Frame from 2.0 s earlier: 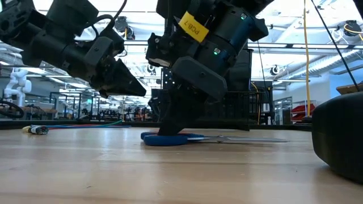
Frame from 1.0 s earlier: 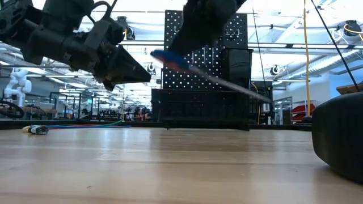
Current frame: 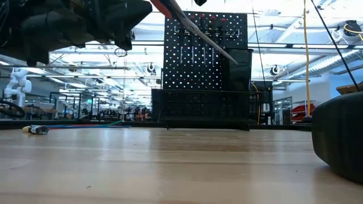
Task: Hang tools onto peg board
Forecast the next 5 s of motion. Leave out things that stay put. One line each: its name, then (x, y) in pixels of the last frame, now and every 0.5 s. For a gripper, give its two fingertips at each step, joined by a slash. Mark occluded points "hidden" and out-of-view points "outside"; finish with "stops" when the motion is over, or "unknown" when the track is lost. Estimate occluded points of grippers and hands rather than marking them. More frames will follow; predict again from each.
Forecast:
blue and red scissors: (186, 21) (148, 51) (150, 63) (148, 71) (150, 71) (150, 71) (151, 71) (150, 70) (152, 66) (150, 60) (147, 42)
robot's left gripper: (151, 6)/(151, 6) outside (152, 12)/(152, 12) (156, 26)/(156, 26) (156, 27)/(156, 27) (156, 27)/(156, 27) (156, 28)/(156, 28) (154, 27)/(154, 27) (148, 28)/(148, 28) (147, 28)/(147, 28) outside
robot's right gripper: outside (150, 17)/(150, 17) (140, 30)/(140, 31) (145, 40)/(145, 40) (145, 37)/(146, 41) (145, 38)/(147, 43) (147, 39)/(148, 44) (145, 38)/(147, 43) (140, 32)/(143, 38) (136, 29)/(138, 36) outside/(125, 11)

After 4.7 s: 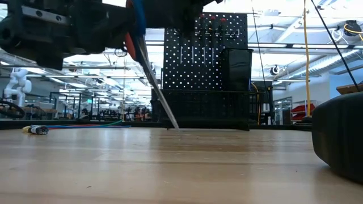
blue and red scissors: (146, 58) (148, 31) (141, 24) (150, 46) (166, 86) (179, 124) (178, 132) (176, 132) (170, 133) stops
robot's left gripper: (140, 20)/(140, 20) outside outside outside outside (120, 22)/(120, 22) (139, 79)/(138, 78) (150, 108)/(150, 108) (151, 112)/(151, 112) (161, 120)/(161, 120) (163, 123)/(163, 123)
robot's right gripper: (132, 22)/(134, 30) outside outside outside/(124, 2) (167, 14)/(167, 18) outside (190, 50)/(191, 51) (179, 121)/(179, 121) (173, 140)/(173, 140) (172, 128)/(172, 128) (170, 104)/(170, 104)

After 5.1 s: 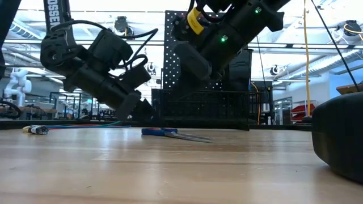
blue and red scissors: (171, 134) (177, 134) (178, 134) (178, 134) (182, 134) (190, 128) (192, 122) (191, 122) (190, 122) (189, 121) (187, 120)
robot's left gripper: (164, 124)/(164, 124) (167, 134)/(167, 134) (166, 136)/(166, 136) (165, 138)/(165, 138) (165, 138)/(165, 138) (167, 133)/(167, 133) (153, 82)/(152, 81) (147, 102)/(146, 101) (157, 115)/(155, 115) (158, 124)/(151, 123) (155, 131)/(154, 132)
robot's right gripper: (170, 104)/(170, 104) (175, 113)/(176, 113) (173, 119)/(184, 121) (172, 143)/(186, 143) (198, 157)/(203, 154) (203, 144)/(205, 143) (209, 133)/(209, 133) (206, 133)/(206, 133) (206, 132)/(206, 132) (202, 131)/(202, 131) (201, 130)/(201, 130)

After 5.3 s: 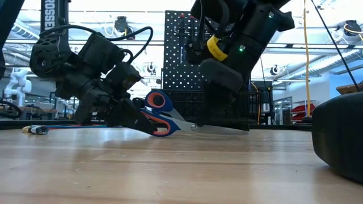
blue and red scissors: (186, 120) (186, 119) (186, 119) (191, 115) (219, 76) (241, 10) (243, 20) (245, 30) (242, 40) (239, 45) (237, 51)
robot's left gripper: (156, 131)/(154, 131) (156, 131)/(154, 131) (155, 131)/(153, 132) (159, 130)/(156, 131) (146, 124)/(142, 124) (165, 93)/(166, 87) (167, 101)/(170, 95) (165, 108)/(166, 103) stops
robot's right gripper: (199, 130)/(200, 129) (182, 126)/(188, 125) (179, 142)/(181, 141) (182, 141)/(182, 141) (207, 92)/(207, 92) (237, 6)/(237, 6) (245, 13)/(245, 13) (237, 32)/(237, 32) (235, 39)/(236, 40) (232, 40)/(237, 41) (236, 23)/(244, 25)

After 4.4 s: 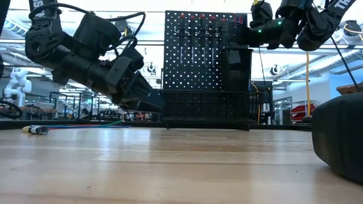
blue and red scissors: (239, 44) (237, 50) (236, 56) (235, 62) stops
robot's left gripper: (164, 109)/(165, 105) (164, 110)/(165, 105) (163, 110)/(165, 105) (169, 97)/(169, 91) (174, 74)/(172, 67) (175, 72)/(173, 66) (177, 70)/(175, 65) (200, 73)/(198, 71) stops
robot's right gripper: (232, 41)/(236, 42) (235, 27)/(244, 28) (243, 25)/(244, 25) (242, 28)/(243, 28) (263, 68)/(263, 68) (333, 98)/(332, 102) outside outside outside outside outside

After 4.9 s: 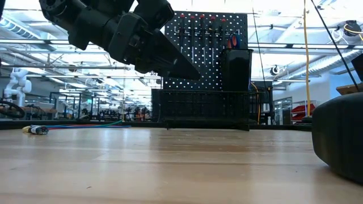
gray utility knife: hidden hidden hidden (203, 53) (189, 79) (191, 89) (189, 109) (193, 116) stops
robot's left gripper: (200, 75)/(197, 73) (198, 62)/(195, 60) (174, 35)/(169, 28) (151, 32)/(147, 25) (151, 32)/(147, 25) (151, 33)/(147, 26) (151, 33)/(147, 26) (151, 33)/(147, 27) (151, 33)/(146, 26) (153, 40)/(148, 34) (157, 50)/(153, 45)
robot's right gripper: outside outside (246, 59)/(244, 57) (199, 57)/(199, 52) (189, 85)/(190, 80) (190, 94)/(190, 89) (191, 100)/(192, 91) (191, 93)/(191, 84) (204, 60)/(208, 61) (316, 95)/(311, 98) outside

